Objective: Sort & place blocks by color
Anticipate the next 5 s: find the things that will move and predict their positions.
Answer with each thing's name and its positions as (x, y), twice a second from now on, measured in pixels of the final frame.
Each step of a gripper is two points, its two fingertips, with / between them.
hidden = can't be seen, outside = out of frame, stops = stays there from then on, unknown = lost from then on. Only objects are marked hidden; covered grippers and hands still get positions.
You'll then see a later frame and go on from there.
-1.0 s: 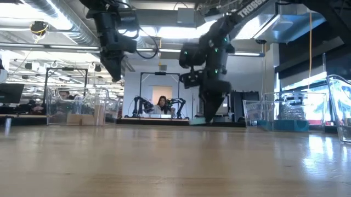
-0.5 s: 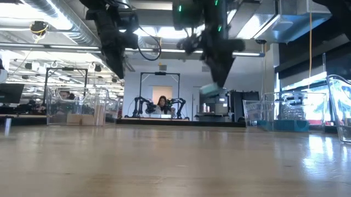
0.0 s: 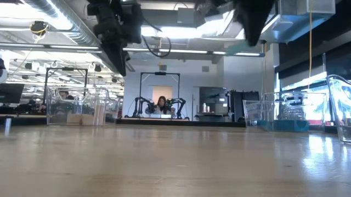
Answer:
robot's left gripper: (127, 77)/(125, 73) (127, 72)/(123, 67) (128, 70)/(123, 64) (127, 70)/(123, 64) (123, 73)/(120, 70) (118, 64)/(118, 64) (107, 20)/(107, 20) (84, 3)/(84, 3) outside (58, 5)/(58, 5) outside
robot's right gripper: (253, 47)/(251, 49) outside outside outside outside (344, 32)/(344, 32) (281, 2)/(281, 2) outside (280, 1)/(280, 1) (291, 8)/(291, 8) (286, 19)/(286, 19)

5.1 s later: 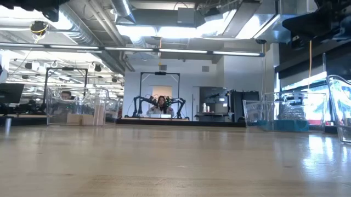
robot's left gripper: outside (82, 24)/(82, 24) (85, 37)/(85, 37) (88, 43)/(88, 43) (89, 47)/(89, 46) stops
robot's right gripper: (284, 23)/(284, 23) (284, 37)/(284, 37) (290, 45)/(290, 45) (303, 45)/(303, 45) (317, 43)/(316, 44) stops

